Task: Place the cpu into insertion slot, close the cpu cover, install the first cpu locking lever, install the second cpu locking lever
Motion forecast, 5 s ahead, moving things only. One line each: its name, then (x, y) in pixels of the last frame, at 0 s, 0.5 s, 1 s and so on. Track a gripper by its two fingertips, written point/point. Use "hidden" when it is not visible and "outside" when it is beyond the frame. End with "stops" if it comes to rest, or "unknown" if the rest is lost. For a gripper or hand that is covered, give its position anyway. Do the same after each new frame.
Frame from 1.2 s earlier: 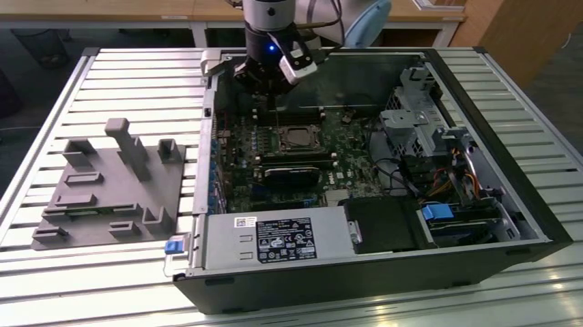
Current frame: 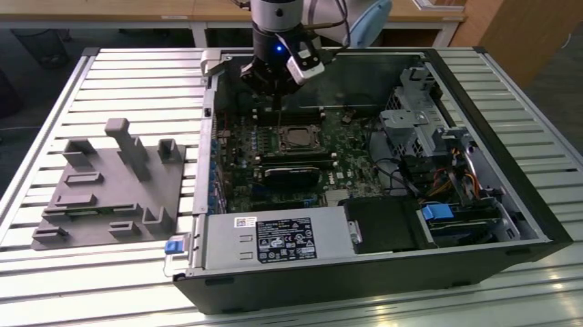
metal CPU locking lever: (280, 118) (285, 119) (289, 120) stops
gripper: (277, 115)/(277, 115) (280, 116)/(280, 116) (283, 116)/(283, 116) (285, 117)/(285, 117) (290, 118)/(290, 118) (292, 120)/(291, 120) (293, 121)/(293, 121) (294, 121)/(294, 121) stops

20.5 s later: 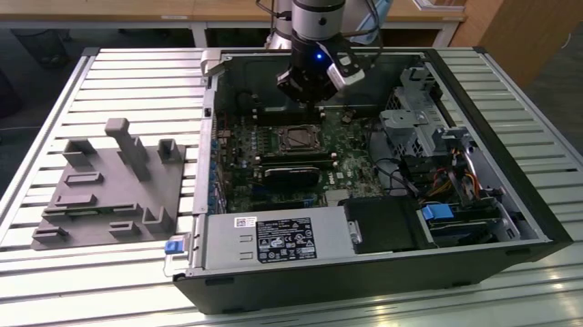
gripper: (309, 122)/(309, 122) (310, 125)/(309, 125) (310, 127)/(310, 127) (310, 125)/(310, 125) (311, 127)/(310, 127) (311, 128)/(311, 129) (311, 130)/(311, 130) (312, 130)/(311, 130) (312, 132)/(312, 132) stops

